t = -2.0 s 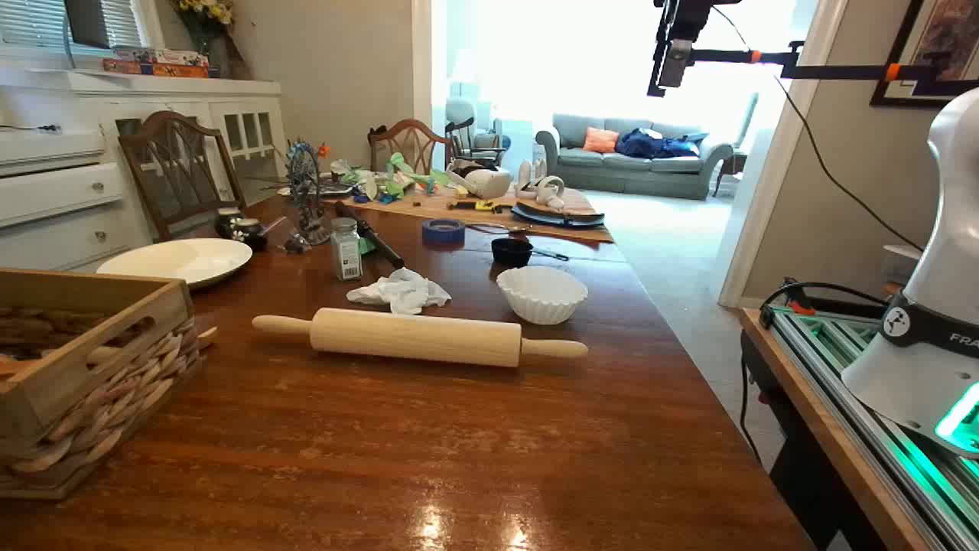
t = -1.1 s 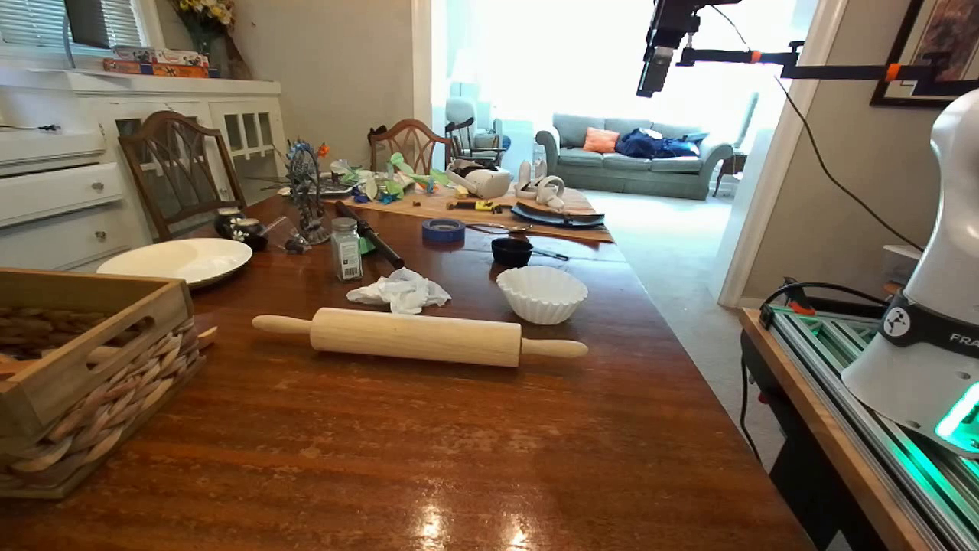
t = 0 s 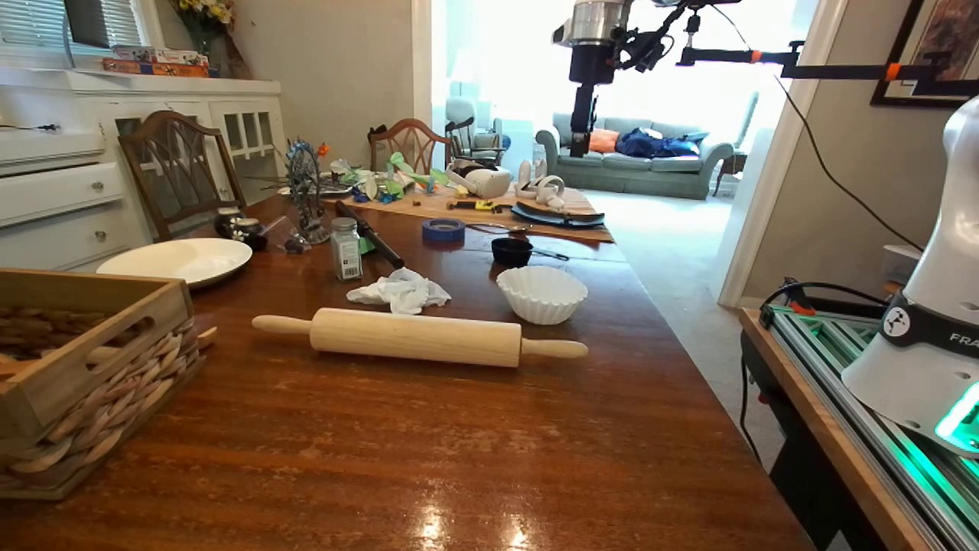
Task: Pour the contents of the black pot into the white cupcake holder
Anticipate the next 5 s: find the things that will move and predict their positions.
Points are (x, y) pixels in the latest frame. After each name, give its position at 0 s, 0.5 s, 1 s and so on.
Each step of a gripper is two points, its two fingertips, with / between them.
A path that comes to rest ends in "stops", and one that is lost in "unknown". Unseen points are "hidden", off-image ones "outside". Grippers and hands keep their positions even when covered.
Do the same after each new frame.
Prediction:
small black pot with handle: (516, 251) (516, 251) (516, 251) (516, 251) (516, 251) (516, 251) (515, 251) (514, 251) (515, 246) (527, 231) (538, 226)
gripper: (581, 154)/(577, 159) (568, 182)/(556, 187) (567, 189)/(553, 194) (566, 203)/(552, 210) (559, 221)/(545, 230) (554, 241)/(541, 252) (552, 250)/(542, 259) (544, 255)/(541, 258) (544, 250)/(542, 254) (557, 222)/(559, 227) (566, 208)/(571, 214)

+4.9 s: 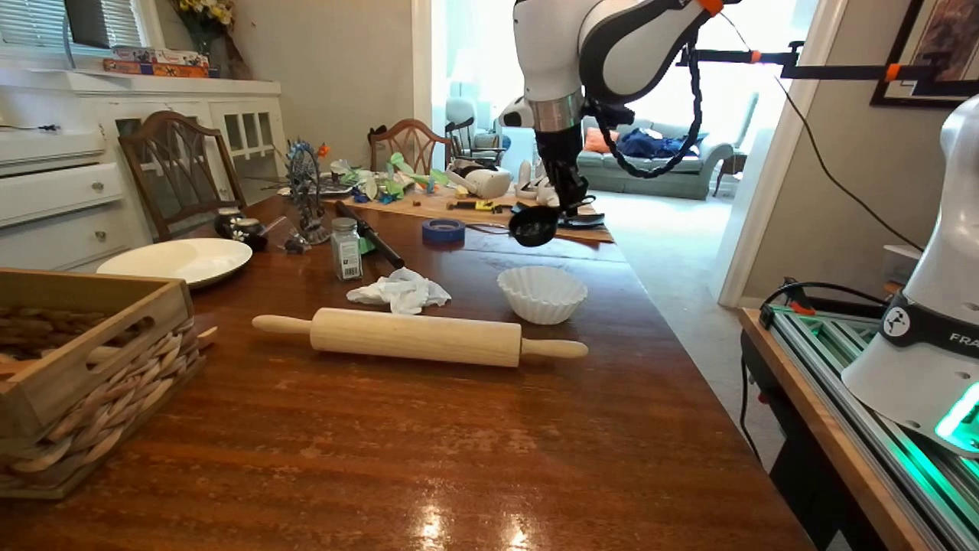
small black pot with handle: (537, 225) (546, 234) (548, 233) (557, 229) (557, 230) (552, 233) (547, 236) (550, 236) (548, 228) hidden hidden
gripper: (565, 208)/(570, 214) (571, 213)/(579, 219) (572, 211)/(580, 217) (577, 199)/(587, 205) (567, 189)/(579, 194) (550, 193)/(562, 197) (544, 192)/(557, 196) (552, 188)/(565, 191) (547, 177)/(560, 180) (540, 175)/(553, 177) (534, 174)/(547, 175)

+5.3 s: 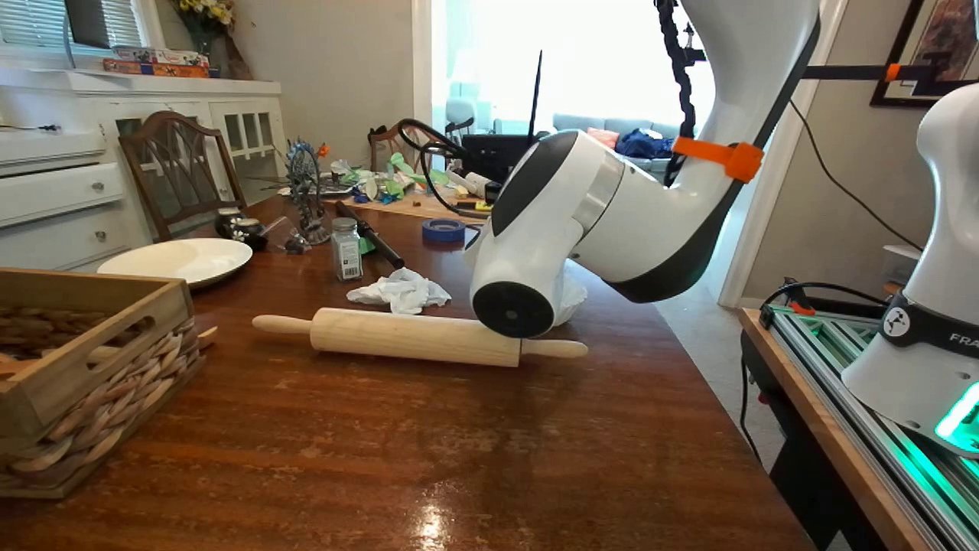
small black pot with handle: hidden hidden (543, 208) (581, 199) (594, 196) (582, 204) (546, 213) (503, 213) (496, 221) (511, 232) (537, 239)
gripper: (525, 173)/(539, 173) (515, 165)/(529, 166) (531, 165)/(544, 166) (590, 164)/(601, 167) (610, 164)/(620, 168) (608, 184)/(615, 189) (576, 206)/(580, 211) (530, 221)/(530, 227) (506, 239)/(506, 244) (549, 234)/(550, 237) (569, 241)/(570, 244)

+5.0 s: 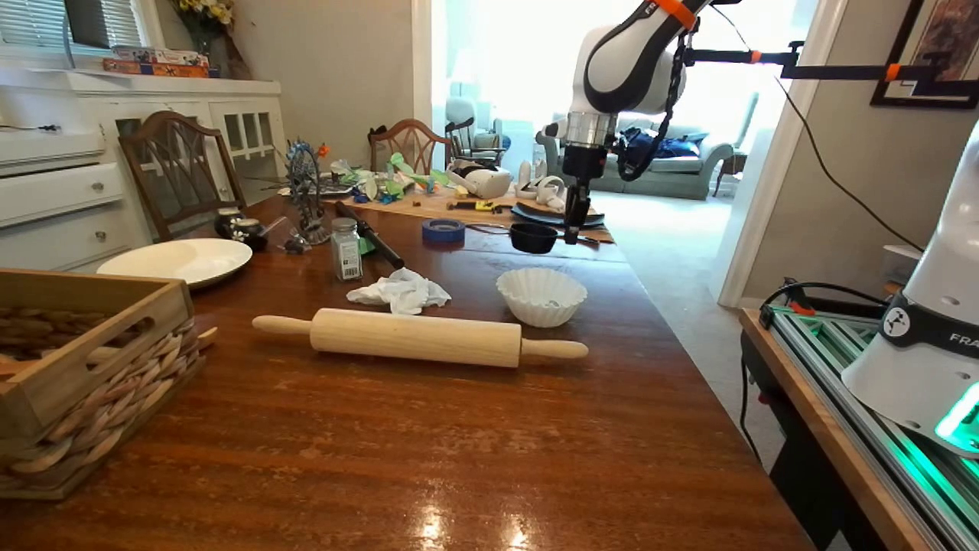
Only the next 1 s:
small black pot with handle: (537, 239) (540, 252) (541, 261)

